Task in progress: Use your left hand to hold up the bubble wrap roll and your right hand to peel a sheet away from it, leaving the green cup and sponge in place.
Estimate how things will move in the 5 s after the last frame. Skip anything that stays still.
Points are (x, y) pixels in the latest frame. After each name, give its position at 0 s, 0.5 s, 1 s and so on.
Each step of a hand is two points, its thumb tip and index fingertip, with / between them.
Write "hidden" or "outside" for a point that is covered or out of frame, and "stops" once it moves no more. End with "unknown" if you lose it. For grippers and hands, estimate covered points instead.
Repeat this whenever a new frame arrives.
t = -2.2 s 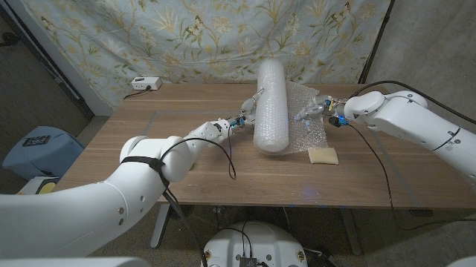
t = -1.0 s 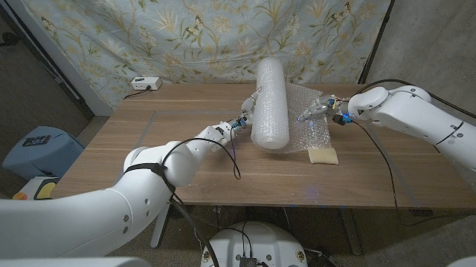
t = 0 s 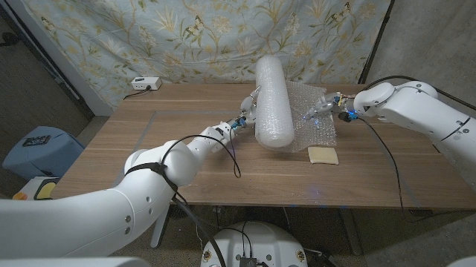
right robot hand: (303, 118)/(309, 119) (305, 118)/(311, 119) (307, 118)/(313, 119) (309, 118)/(315, 119) (311, 117)/(317, 118) (313, 118)/(319, 119) (315, 118)/(321, 119) (317, 117)/(323, 118) (319, 116)/(325, 117) stops

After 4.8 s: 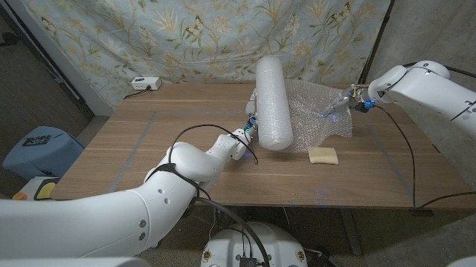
left robot hand: (257, 87)/(270, 96) (255, 85)/(269, 95) (254, 86)/(268, 95) (252, 86)/(266, 95) (249, 86)/(263, 95) (247, 86)/(261, 95) (247, 87)/(261, 96) (247, 89)/(261, 97) (247, 90)/(261, 98) stops

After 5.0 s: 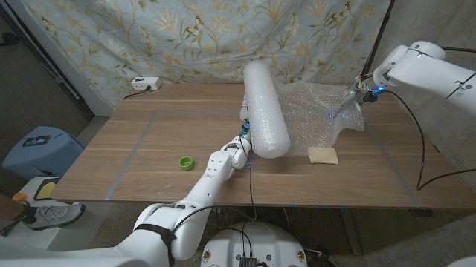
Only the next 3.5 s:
bubble wrap roll: (277, 111) (278, 112) (278, 113) (278, 114) (281, 115) (284, 116) stops
right robot hand: (330, 116)/(338, 116) (331, 116)/(339, 115) (334, 116)/(341, 115) (336, 116)/(343, 114) stops

